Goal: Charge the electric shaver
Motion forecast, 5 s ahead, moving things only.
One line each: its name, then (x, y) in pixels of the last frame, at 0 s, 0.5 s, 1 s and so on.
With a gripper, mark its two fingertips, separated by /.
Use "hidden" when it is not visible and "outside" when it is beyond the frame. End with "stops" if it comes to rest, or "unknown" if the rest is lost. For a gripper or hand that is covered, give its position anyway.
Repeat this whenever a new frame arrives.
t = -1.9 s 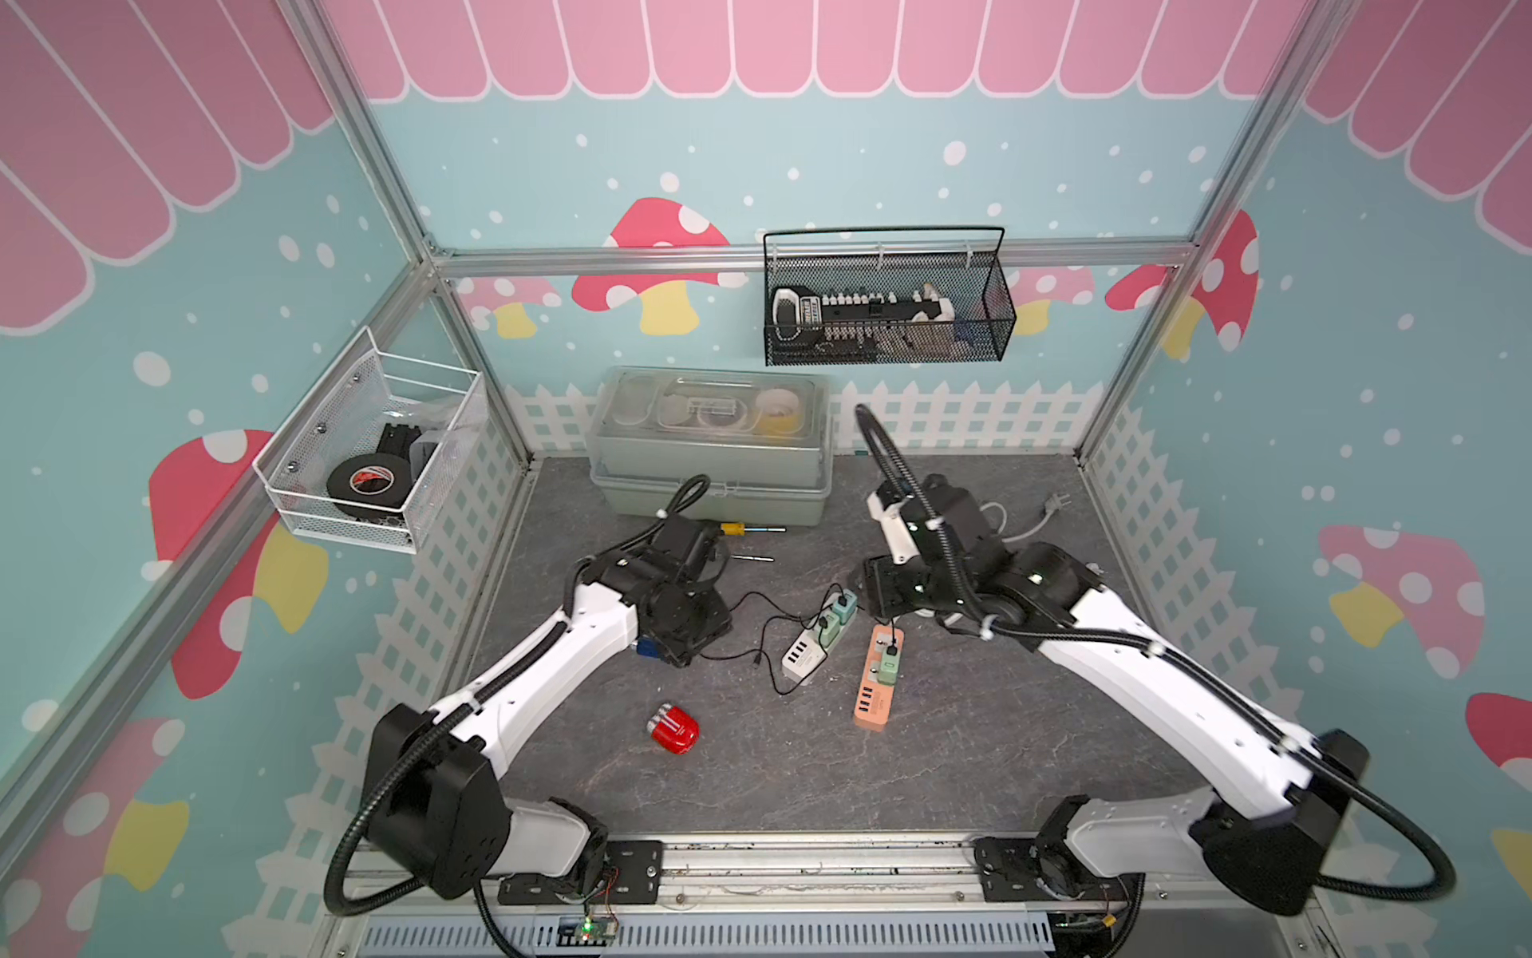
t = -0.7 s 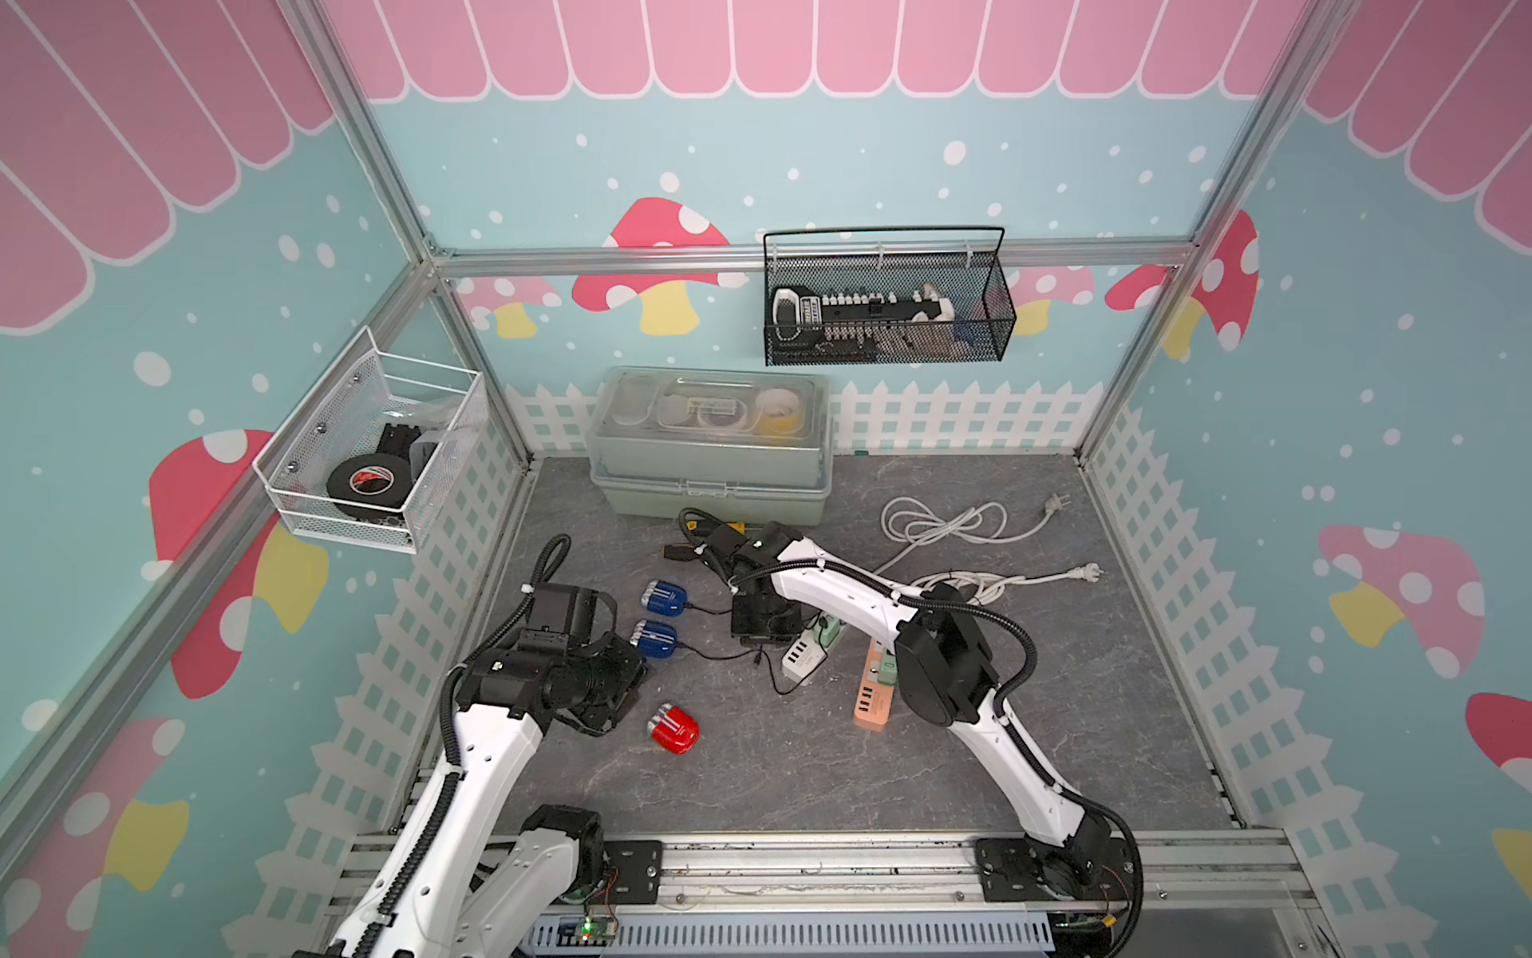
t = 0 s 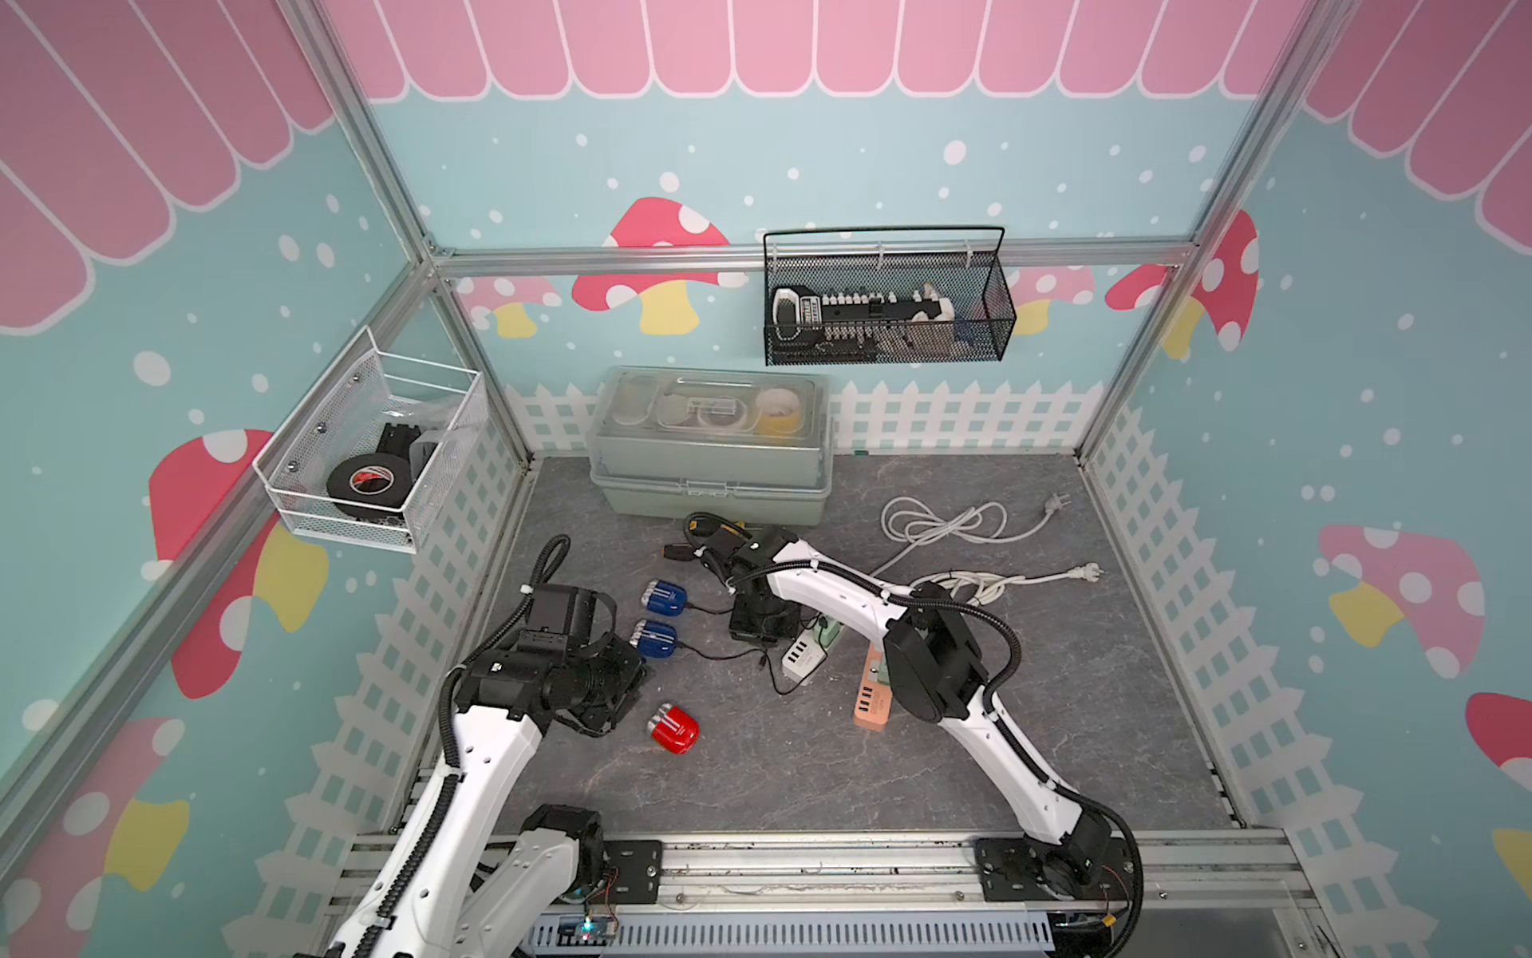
black charging cable: (809, 623) (821, 608) (828, 601) (834, 593) stops
robot's left gripper: (640, 691)/(651, 673) (668, 679)/(679, 651) (745, 620)/(741, 583) (751, 580)/(744, 552) (748, 560)/(743, 542) (749, 555)/(745, 542) (750, 551)/(748, 545) (747, 547)/(747, 546) (742, 521)/(742, 520) (777, 526)/(777, 526) (790, 538)/(790, 538)
robot's right gripper: (766, 645)/(767, 645) (775, 598)/(775, 598) (766, 558)/(766, 559) (762, 532)/(762, 532) (763, 535)/(763, 535) (763, 535)/(763, 535) (762, 535)/(762, 536) (762, 535)/(762, 536) (764, 521)/(773, 549) (792, 534)/(796, 568) (789, 544)/(791, 564)

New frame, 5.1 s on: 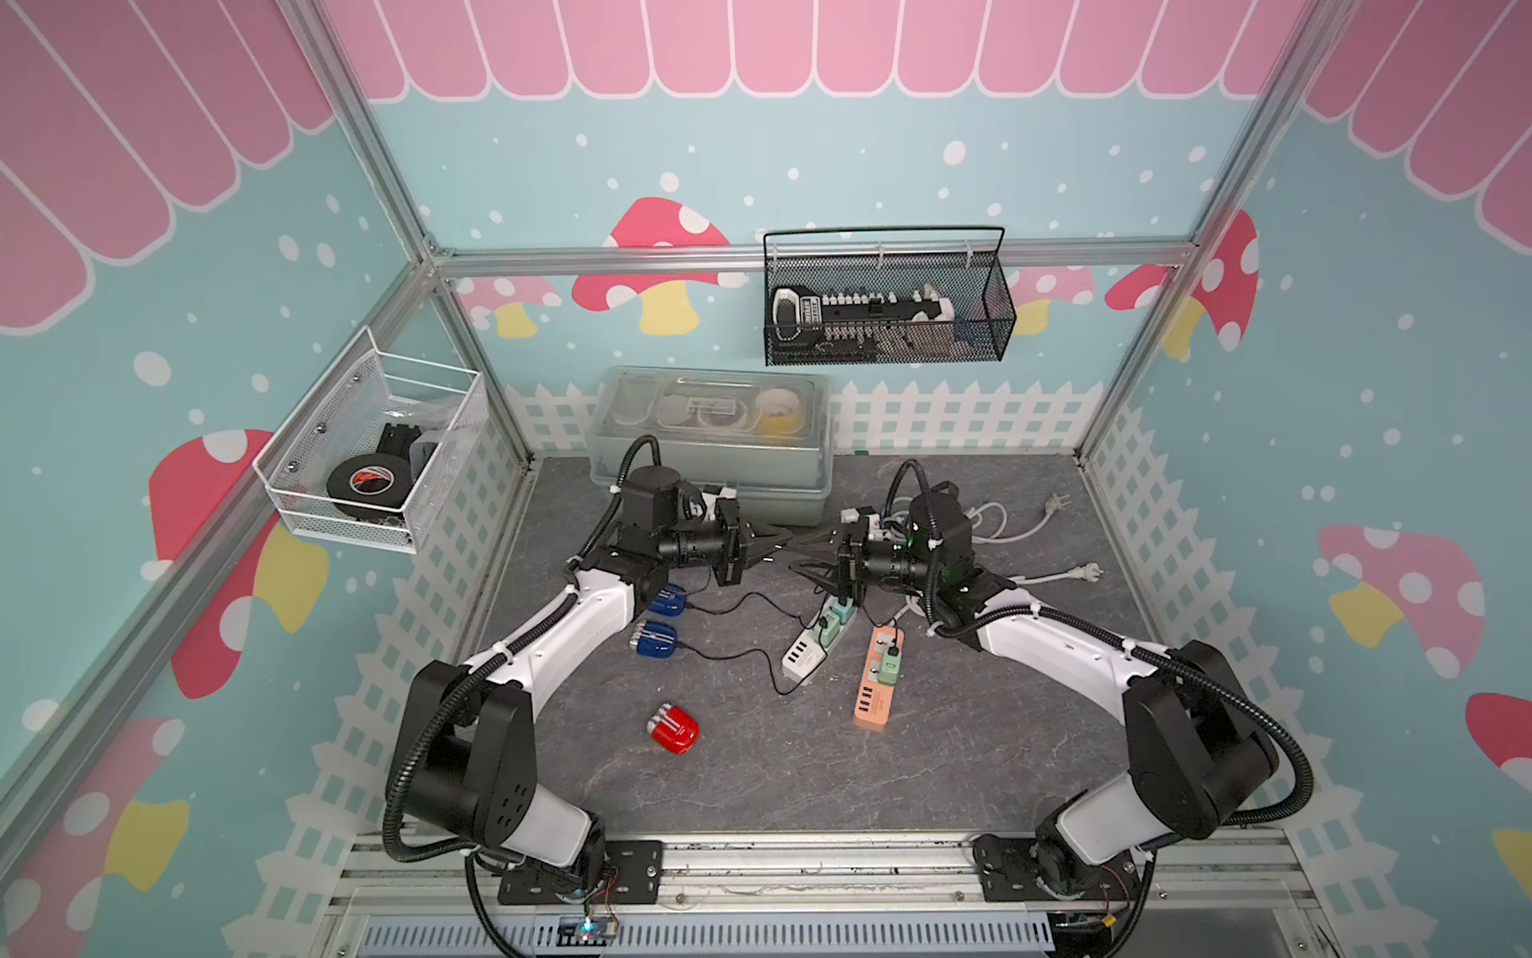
red electric shaver: (673, 728) (673, 728) (673, 728) (673, 728) (673, 728) (673, 728) (673, 728) (673, 728) (673, 728) (677, 724) (704, 627)
black charging cable: (831, 587) (831, 587) (831, 587) (831, 587) (836, 590) (843, 616) stops
robot's left gripper: (790, 538)/(790, 538) (793, 539)/(793, 539) (793, 540)/(793, 539) (794, 540)/(794, 539) (775, 557)/(783, 532) (673, 675)/(694, 625) (654, 753)/(677, 698) (658, 747)/(685, 704) (663, 744)/(684, 714) (670, 735)/(686, 712) (703, 636)/(710, 604)
robot's right gripper: (788, 545)/(789, 563) (785, 543)/(785, 553) (786, 548)/(786, 559) (787, 547)/(787, 548) (788, 549)/(788, 550) (798, 593)/(798, 594) (789, 622)/(789, 622) (790, 619)/(790, 620) (791, 620)/(791, 620) (792, 623)/(792, 623) (792, 604)/(793, 604)

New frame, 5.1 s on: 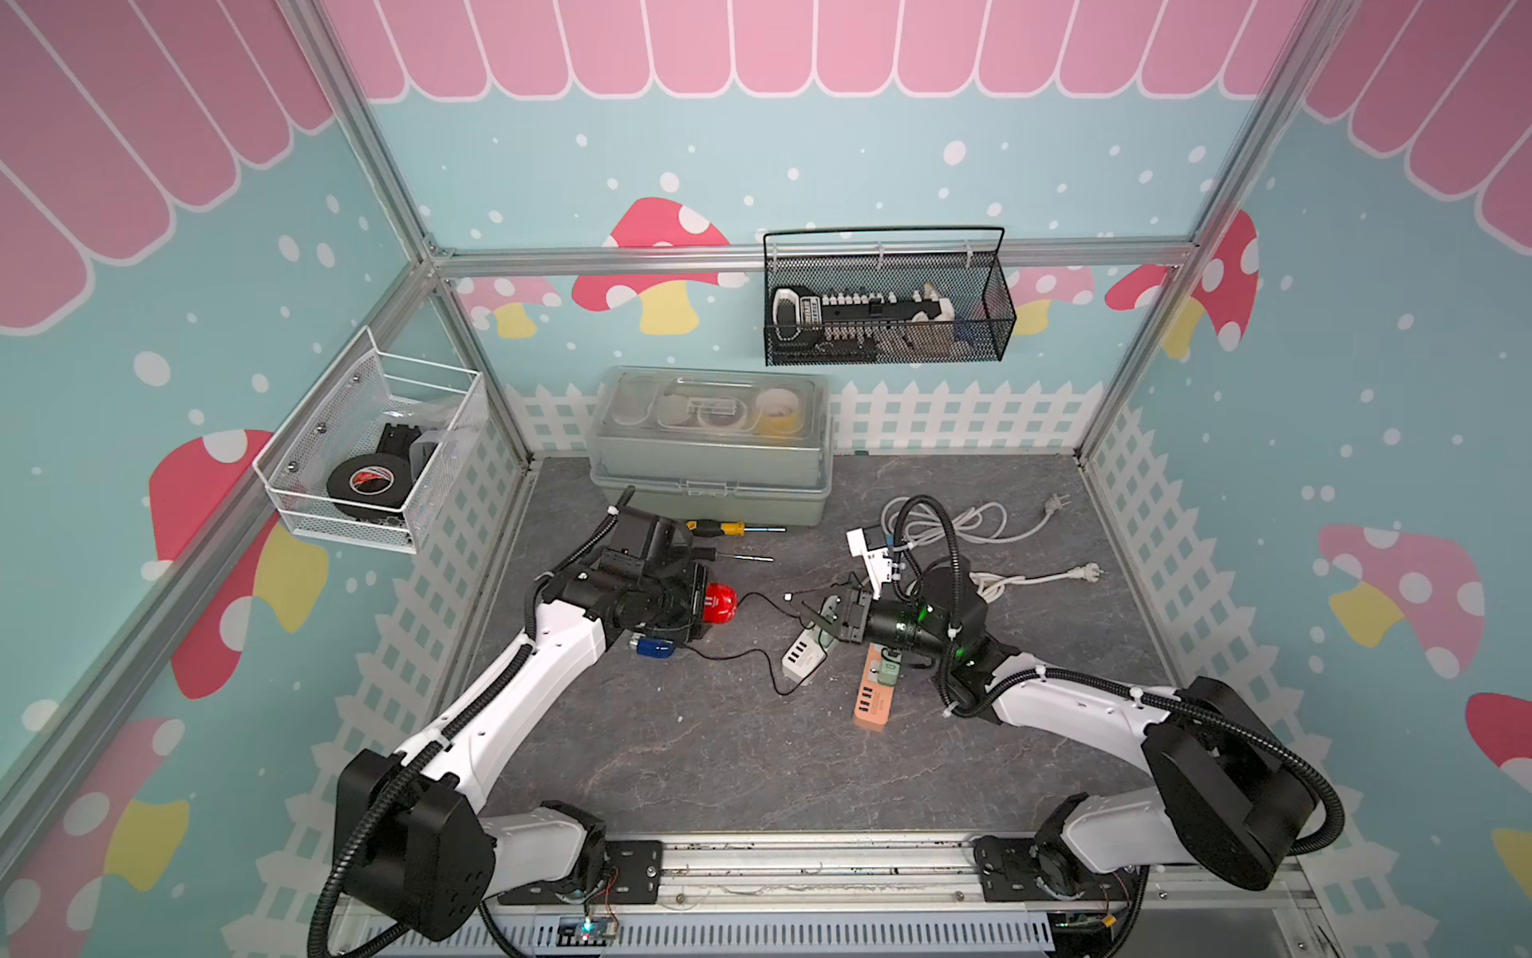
red electric shaver: (711, 604) (727, 589) (737, 580) (737, 580) (736, 579) (733, 577) (730, 576) (731, 575) (740, 575) (727, 614) (697, 677)
black charging cable: (840, 623) (833, 618) (827, 615) (826, 613) (825, 612) (824, 611) (822, 609) (822, 608) (825, 609) (816, 632) (801, 665)
robot's left gripper: (710, 619)/(714, 586) (736, 595)/(736, 562) (741, 597)/(741, 564) (741, 597)/(741, 565) (738, 598)/(739, 566) (738, 597)/(739, 565) (735, 597)/(737, 565) (733, 588)/(733, 556) (739, 588)/(739, 556) (730, 605)/(733, 573) (690, 719)/(700, 687)
robot's right gripper: (792, 599)/(792, 599) (780, 595)/(780, 595) (767, 582)/(767, 582) (764, 584)/(764, 584) (763, 586)/(763, 586) (762, 585)/(762, 585) (758, 585)/(758, 585) (752, 576)/(752, 576) (755, 579)/(759, 581) (767, 610)/(785, 613) (833, 632)/(855, 629)

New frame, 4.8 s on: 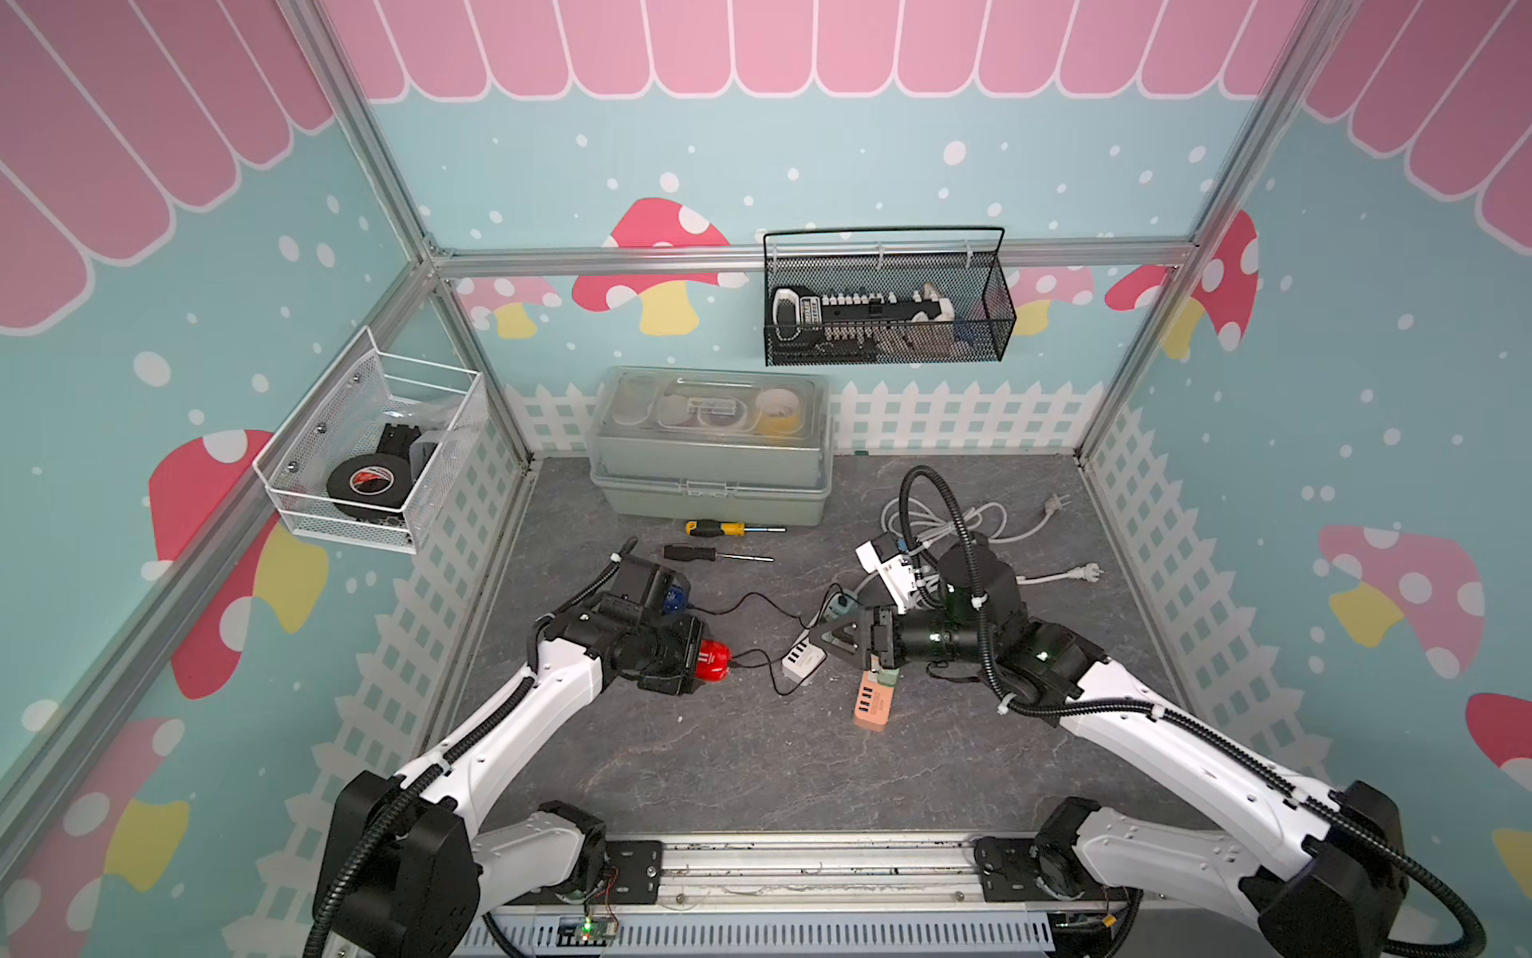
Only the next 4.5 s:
red electric shaver: (704, 659) (687, 704) (704, 654) (719, 613) (683, 707) (673, 728) (679, 716) stops
black charging cable: (804, 656) (795, 679) (806, 652) (815, 633) (792, 690) stops
robot's left gripper: (704, 674)/(710, 641) (676, 735)/(690, 705) (703, 640)/(712, 608) (718, 612)/(728, 576) (656, 763)/(678, 730) (663, 740)/(681, 711) (670, 737)/(692, 695) (649, 662)/(678, 603) (538, 595)/(589, 551) (563, 575)/(620, 558)
robot's right gripper: (810, 635)/(830, 631) (840, 635)/(865, 633) (845, 637)/(871, 636) (876, 619)/(904, 619) (887, 624)/(917, 626) (880, 640)/(909, 641) (873, 651)/(898, 649) (918, 578)/(975, 583) (1012, 573)/(1083, 587) (998, 584)/(1060, 589)

